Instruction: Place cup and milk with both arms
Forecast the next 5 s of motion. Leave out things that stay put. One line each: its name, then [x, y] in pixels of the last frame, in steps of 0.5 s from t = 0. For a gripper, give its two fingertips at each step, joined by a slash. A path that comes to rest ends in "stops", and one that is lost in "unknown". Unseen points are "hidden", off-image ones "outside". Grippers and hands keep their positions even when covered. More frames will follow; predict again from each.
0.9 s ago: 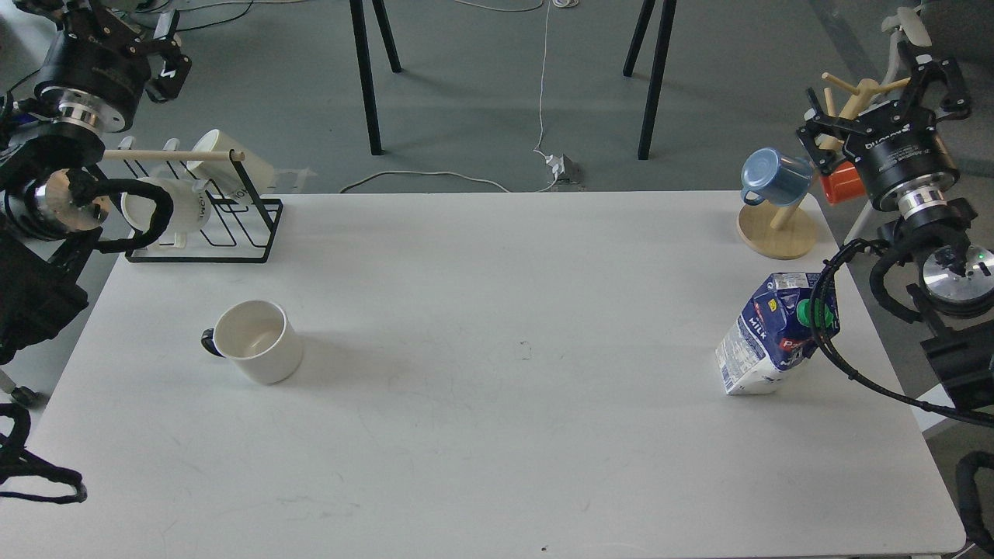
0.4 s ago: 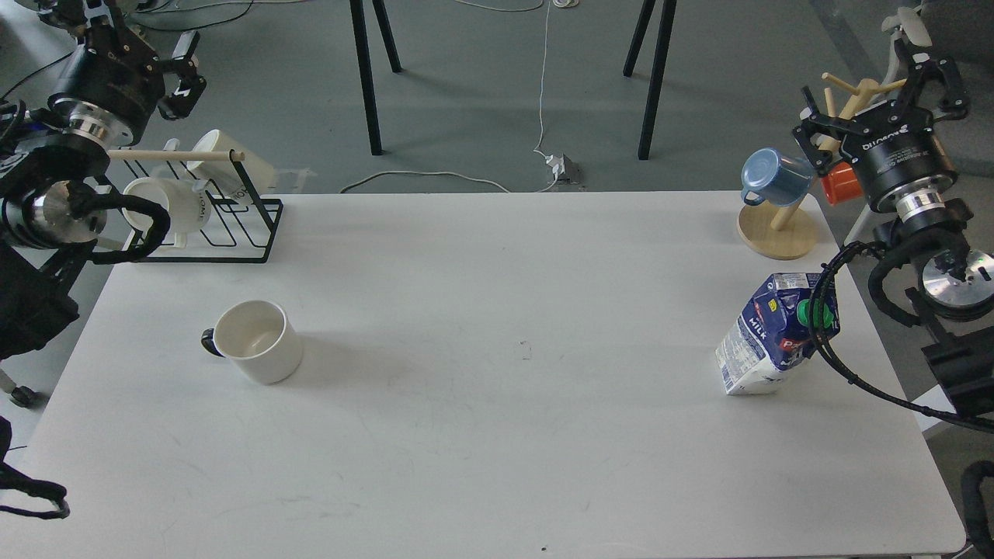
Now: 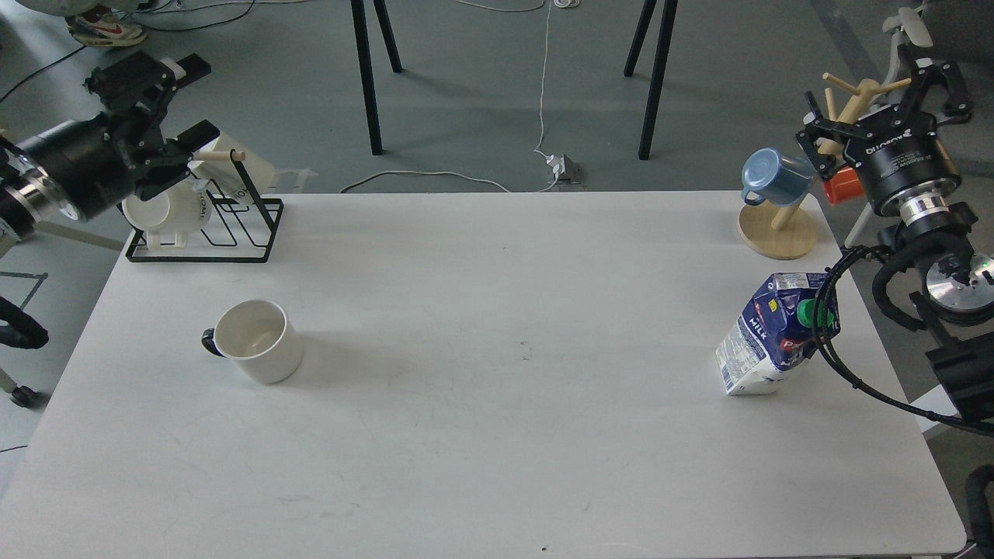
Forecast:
white mug with black handle: [256, 342] [256, 342] [256, 342] [262, 342] [353, 289] [496, 320] [524, 349] stops
blue and white milk carton with green cap: [777, 332] [777, 332] [777, 332] [777, 332] [777, 332] [777, 332] [777, 332] [777, 332] [777, 332] [767, 330] [742, 324]
robot's left gripper: [208, 88]/[210, 141] [219, 264]/[186, 253] [223, 312]/[194, 301] [227, 319]/[224, 318] [291, 256]/[289, 255] [510, 282]/[508, 279] [516, 323]/[495, 297] [488, 122]/[453, 136] [193, 2]/[254, 63] [161, 16]/[229, 72] [158, 17]/[226, 73]
robot's right gripper: [893, 51]/[809, 93] [894, 59]/[811, 100] [907, 54]/[821, 95] [914, 53]/[828, 94] [925, 44]/[837, 86] [946, 43]/[855, 87] [945, 45]/[854, 90] [992, 164]/[894, 197] [910, 385]/[829, 399] [820, 352]/[748, 365] [814, 325]/[765, 334]

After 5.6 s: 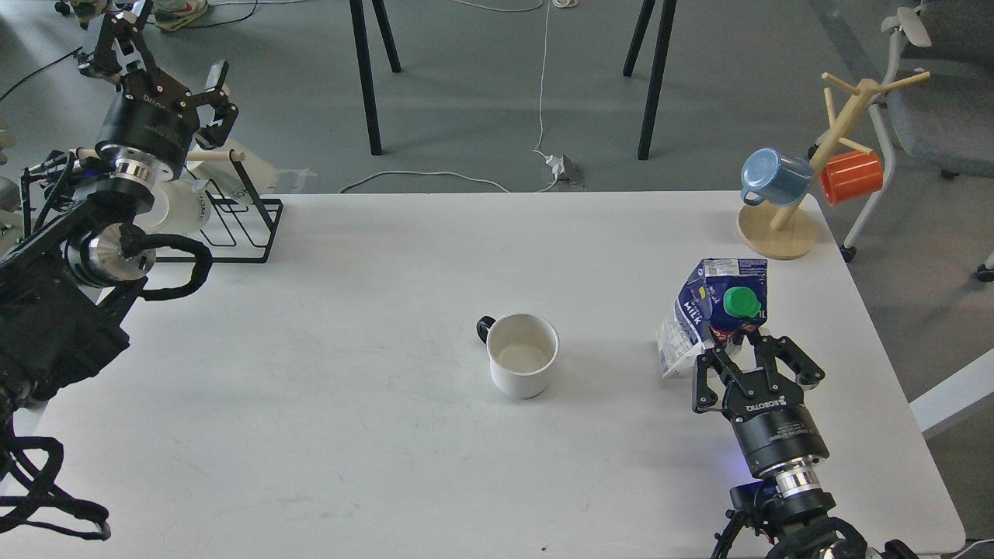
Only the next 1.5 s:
blue and white milk carton with green cap: [713, 317] [610, 330] [600, 329] [599, 329]
robot's right gripper: [741, 314]/[708, 321] [622, 324]/[591, 337] [637, 328]/[574, 356] [679, 387]/[616, 417]

